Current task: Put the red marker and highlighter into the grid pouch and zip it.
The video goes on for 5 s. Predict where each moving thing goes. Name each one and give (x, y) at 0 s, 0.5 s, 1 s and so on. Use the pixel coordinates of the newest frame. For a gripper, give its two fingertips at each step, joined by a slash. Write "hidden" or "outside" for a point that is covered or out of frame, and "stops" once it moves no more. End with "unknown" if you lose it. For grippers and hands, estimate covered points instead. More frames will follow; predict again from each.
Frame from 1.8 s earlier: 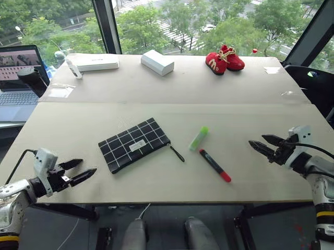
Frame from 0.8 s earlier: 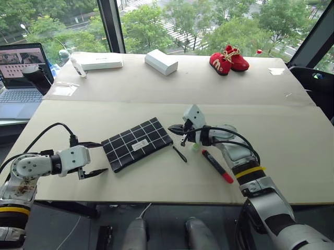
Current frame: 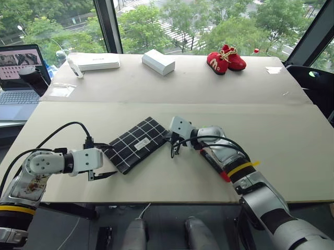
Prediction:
black grid pouch: (138, 145) (138, 145) (139, 145) (140, 145) (141, 144) (142, 141) (143, 137) (146, 129) (151, 128) (153, 128) (155, 127)
left gripper: (114, 147)/(117, 172) (128, 144)/(132, 168) (134, 146)/(137, 169) (138, 148)/(140, 172) (141, 146)/(143, 167) (142, 146)/(144, 158) (143, 142)/(145, 147) (145, 130)/(147, 135) (148, 129)/(150, 133) stops
right gripper: (163, 135)/(162, 137) (164, 135)/(163, 137) (165, 134)/(164, 137) (166, 133)/(165, 135) (167, 132)/(166, 134) (169, 127)/(166, 132) (180, 115)/(174, 119) (194, 107)/(183, 111) (187, 115)/(176, 120) (180, 118)/(173, 122) (168, 129)/(166, 131)

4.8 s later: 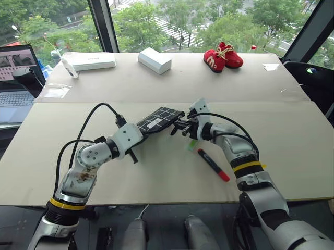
black grid pouch: (153, 127) (158, 127) (156, 127) (157, 129) (159, 132) (152, 132) (151, 132) (155, 133) (157, 134) stops
red and black marker: (216, 166) (216, 166) (216, 166) (216, 166) (215, 166) (213, 165) (218, 122) (203, 124) (194, 126) (168, 133) (159, 135)
left gripper: (148, 127)/(150, 131) (152, 128)/(154, 132) (152, 128)/(154, 133) (153, 131)/(154, 135) (152, 137)/(153, 141) (145, 137)/(146, 141) (144, 138)/(145, 142) (147, 139)/(148, 142) (149, 140)/(150, 143) stops
right gripper: (175, 121)/(173, 123) (156, 140)/(154, 142) (187, 136)/(184, 143) (214, 142)/(209, 151) (215, 157)/(209, 166) (213, 163)/(211, 167) (218, 121)/(214, 127) (200, 121)/(200, 127) (194, 123)/(195, 129) (169, 128)/(170, 134) (181, 120)/(179, 131)

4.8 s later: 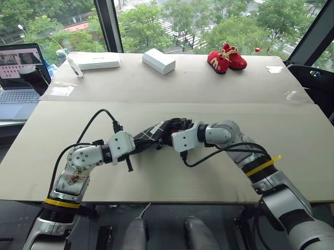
green highlighter: hidden (199, 139) (199, 139) (199, 139) (199, 139) (197, 137) (198, 133) (200, 131) (198, 129) (189, 131) (174, 134)
right gripper: (163, 130)/(164, 137) (209, 105)/(202, 121) (218, 112)/(207, 124) (210, 124)/(199, 132) (202, 136)/(191, 140) (197, 135)/(187, 138) (199, 131)/(192, 134) (200, 128)/(196, 133) (196, 125)/(195, 134) (186, 126)/(185, 136) (168, 130)/(169, 140)

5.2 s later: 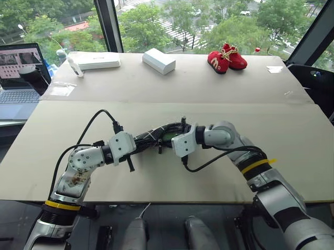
black grid pouch: (158, 136) (160, 134) (162, 134) (162, 134) (162, 134) (163, 133) (165, 134) (166, 133) (172, 134) (181, 137) (182, 139)
left gripper: (151, 140)/(152, 143) (153, 139)/(154, 143) (154, 139)/(156, 142) (155, 138)/(156, 142) (155, 138)/(156, 141) (156, 138)/(157, 142) (157, 139)/(158, 143) (158, 139)/(159, 142) (162, 138)/(163, 142) (170, 140)/(170, 145) (165, 138)/(168, 149)
right gripper: (160, 132)/(162, 143) (188, 94)/(182, 117) (179, 156)/(174, 172) (168, 152)/(163, 163) (164, 151)/(161, 156) (167, 147)/(165, 149) (189, 139)/(187, 141) (209, 134)/(206, 136) (224, 140)/(218, 145) (241, 147)/(235, 155) (242, 151)/(235, 159)

